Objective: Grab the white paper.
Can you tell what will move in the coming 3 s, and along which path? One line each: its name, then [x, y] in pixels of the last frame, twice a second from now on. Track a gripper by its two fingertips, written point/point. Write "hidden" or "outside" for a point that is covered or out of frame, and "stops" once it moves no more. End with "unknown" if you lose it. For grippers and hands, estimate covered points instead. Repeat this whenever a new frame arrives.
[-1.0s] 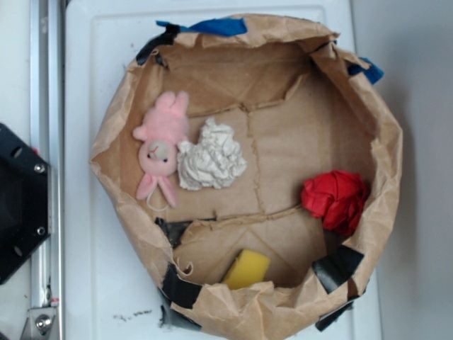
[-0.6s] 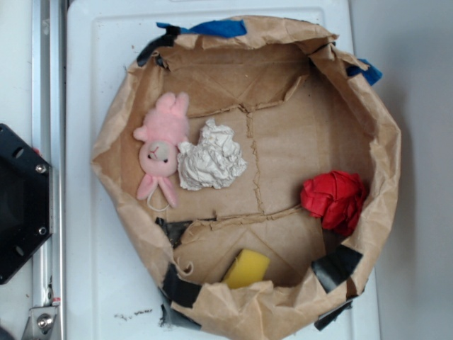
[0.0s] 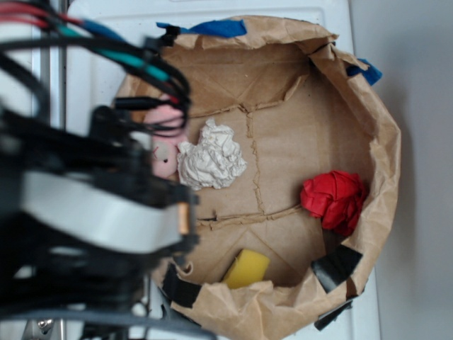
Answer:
black robot gripper: [134, 166]/[120, 237] [214, 116]/[203, 186] [217, 117]/[207, 182] [216, 126]/[208, 183] [220, 141]/[213, 188] [225, 158]/[219, 195] [228, 169]/[222, 200]

